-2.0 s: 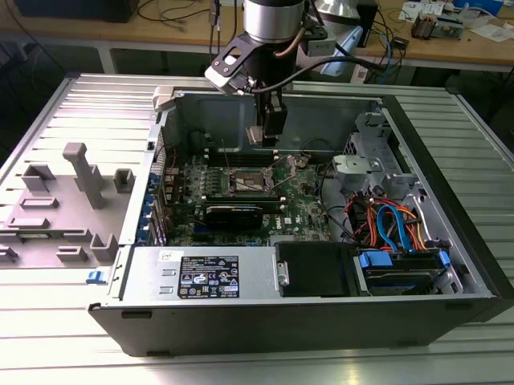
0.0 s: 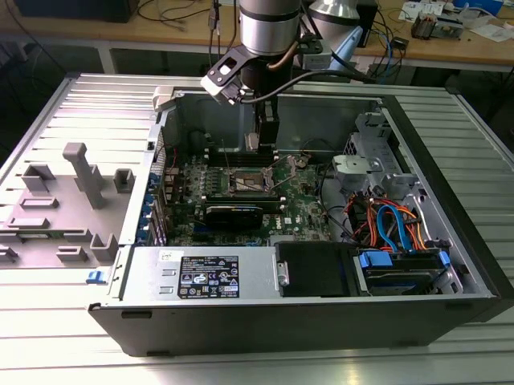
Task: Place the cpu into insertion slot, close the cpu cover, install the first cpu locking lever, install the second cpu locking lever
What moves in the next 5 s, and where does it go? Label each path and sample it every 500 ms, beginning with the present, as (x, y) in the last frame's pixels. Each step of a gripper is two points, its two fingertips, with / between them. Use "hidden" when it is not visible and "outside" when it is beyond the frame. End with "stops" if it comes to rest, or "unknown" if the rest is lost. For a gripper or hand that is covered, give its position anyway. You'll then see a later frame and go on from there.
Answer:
square silver CPU: (259, 142) (257, 147) (256, 151) (255, 156) (254, 160) (254, 164) (253, 168) (253, 172) stops
gripper: (263, 153)/(261, 136) (262, 157)/(260, 141) (260, 162)/(259, 145) (259, 166)/(258, 150) (258, 171)/(257, 154) (258, 173)/(256, 157) (256, 178)/(254, 162) (255, 182)/(254, 165) stops

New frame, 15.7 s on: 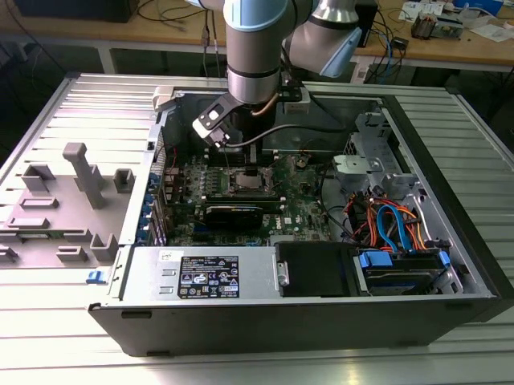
gripper: (251, 177)/(251, 173) (251, 175)/(251, 174) (251, 174)/(251, 174) (251, 174)/(251, 174) (251, 172)/(251, 172) (252, 169)/(252, 169) stops

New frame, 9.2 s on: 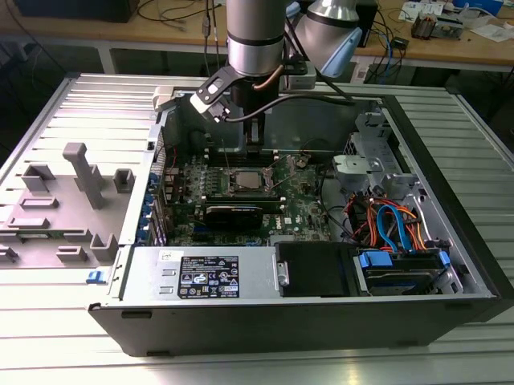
gripper: (253, 158)/(253, 158) (253, 158)/(253, 158) (253, 158)/(253, 157) (253, 154)/(253, 154) (253, 153)/(253, 153) (257, 153)/(257, 153) (261, 153)/(261, 153) (266, 153)/(266, 152) stops

